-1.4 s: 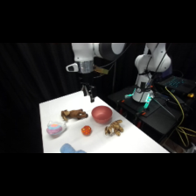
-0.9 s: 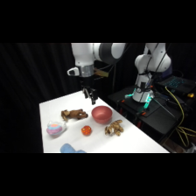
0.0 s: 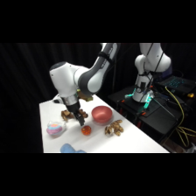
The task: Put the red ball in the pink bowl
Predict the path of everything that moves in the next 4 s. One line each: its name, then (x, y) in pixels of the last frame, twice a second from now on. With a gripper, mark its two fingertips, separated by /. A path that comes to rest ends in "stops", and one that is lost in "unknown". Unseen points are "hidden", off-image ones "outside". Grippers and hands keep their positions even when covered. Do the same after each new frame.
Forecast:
red ball: (86, 130) (86, 130) (86, 130) (86, 130) (86, 127) (86, 123) (87, 113) (98, 106) (102, 106)
gripper: (76, 117)/(82, 125) (75, 123)/(80, 131) (80, 126)/(86, 134) (82, 125)/(88, 133) (89, 128)/(90, 129) (87, 123)/(87, 124) (88, 112)/(89, 113) (98, 106)/(99, 107) (103, 105)/(103, 106)

